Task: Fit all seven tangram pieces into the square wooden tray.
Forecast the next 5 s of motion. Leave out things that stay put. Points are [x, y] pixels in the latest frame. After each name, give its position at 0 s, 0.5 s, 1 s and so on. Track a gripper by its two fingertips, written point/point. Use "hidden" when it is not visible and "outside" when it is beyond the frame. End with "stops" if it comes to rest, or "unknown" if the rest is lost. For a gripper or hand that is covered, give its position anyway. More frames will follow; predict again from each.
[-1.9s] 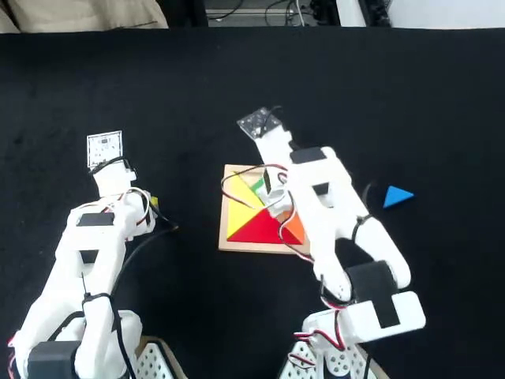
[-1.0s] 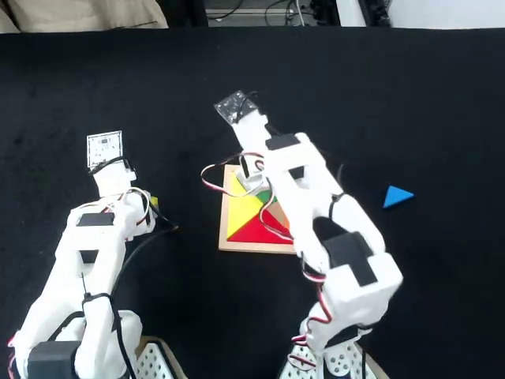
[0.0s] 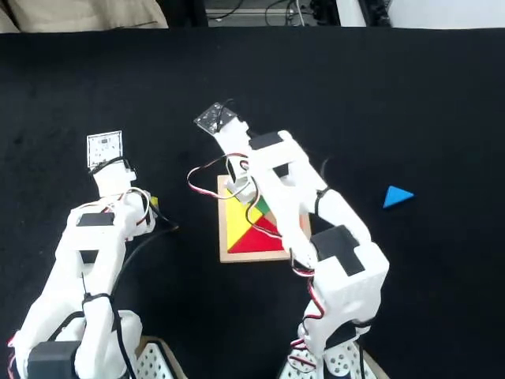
small blue triangle: [396, 196] hidden hidden hidden [395, 193] [386, 189] [377, 186] [376, 187] [376, 187] hidden hidden
right gripper: [250, 195]/[256, 192] [299, 199]/[305, 196] [347, 202]/[355, 201] [389, 204]/[396, 203] [402, 197]/[410, 197] [388, 183]/[396, 183] [373, 178]/[381, 176] [379, 191]/[389, 185] [374, 198]/[386, 185] stops

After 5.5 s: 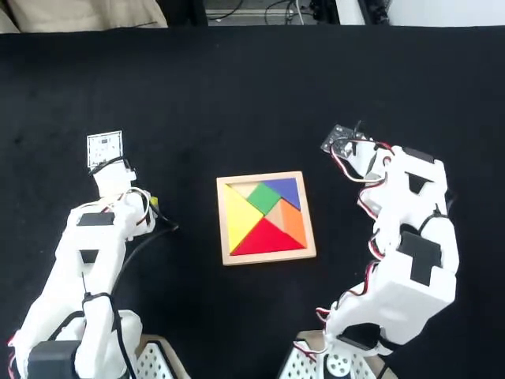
small blue triangle: hidden [376, 187] [376, 187] [376, 187] [375, 188] [375, 187] [363, 180] hidden hidden hidden hidden
right gripper: [373, 200]/[386, 182] [385, 197]/[393, 178] [383, 197]/[391, 178] [380, 196]/[387, 180] [377, 195]/[383, 182] [376, 194]/[382, 181] [364, 187]/[369, 174] [301, 185]/[303, 172] [258, 190]/[258, 176] [247, 195]/[247, 182] [251, 186]/[253, 171]

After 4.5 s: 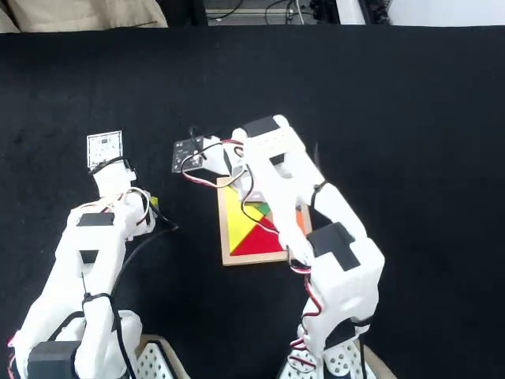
small blue triangle: hidden hidden hidden [244, 188] [244, 188] [243, 188] [230, 189] [222, 188] stops
square wooden tangram tray: [266, 218] [266, 218] [266, 218] [266, 218] [266, 218] [265, 218] [252, 219] [242, 220] stops
right gripper: [247, 195]/[247, 182] [251, 186]/[253, 171] [256, 177]/[258, 161] [260, 167]/[264, 151] [315, 208]/[321, 201] [312, 216]/[317, 210] [298, 217]/[303, 212] [288, 220]/[293, 214] [283, 241]/[288, 235] [278, 257]/[283, 251] [275, 265]/[279, 259]

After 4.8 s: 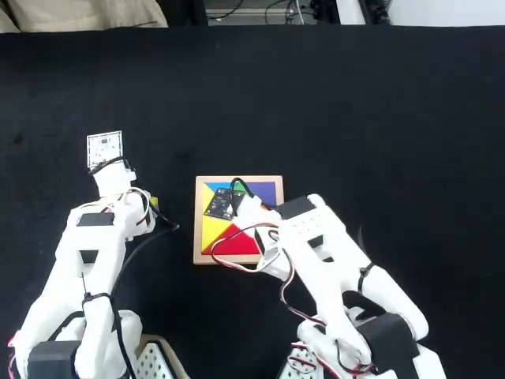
left gripper: [126, 207]/[151, 202] [126, 207]/[151, 202] [126, 207]/[151, 202] [126, 207]/[151, 202] [126, 207]/[151, 202] [125, 207]/[151, 202] [121, 206]/[147, 200] [116, 205]/[141, 198] [114, 205]/[140, 197] [108, 185]/[135, 176] [100, 159]/[129, 150]
right gripper: [275, 265]/[279, 259] [275, 265]/[279, 259] [275, 263]/[280, 258] [275, 261]/[281, 256] [272, 262]/[278, 257] [258, 267]/[262, 262] [241, 268]/[245, 263] [228, 268]/[232, 262] [226, 268]/[229, 262] [243, 241]/[247, 236] [265, 209]/[270, 204]

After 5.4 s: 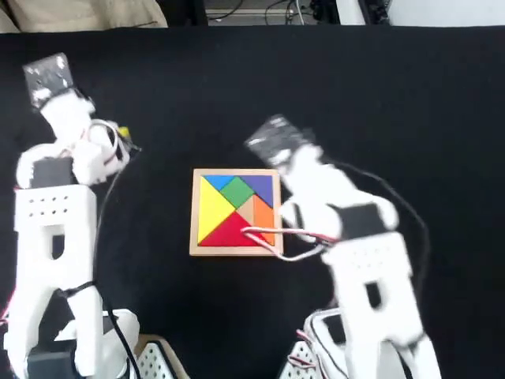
left gripper: [93, 138]/[125, 129] [85, 154]/[119, 146] [76, 170]/[114, 163] [68, 186]/[109, 181] [100, 197]/[131, 190] [108, 212]/[137, 205] [115, 225]/[140, 220] [118, 231]/[141, 227] [119, 232]/[142, 229] [121, 236]/[143, 234] [126, 247]/[145, 245]
right gripper: [282, 182]/[289, 178] [299, 179]/[306, 175] [316, 175]/[322, 172] [332, 171]/[339, 169] [310, 165]/[316, 164] [318, 189]/[324, 188] [319, 215]/[325, 214] [316, 227]/[322, 226] [311, 229]/[317, 228] [313, 234]/[319, 233] [313, 250]/[320, 249]

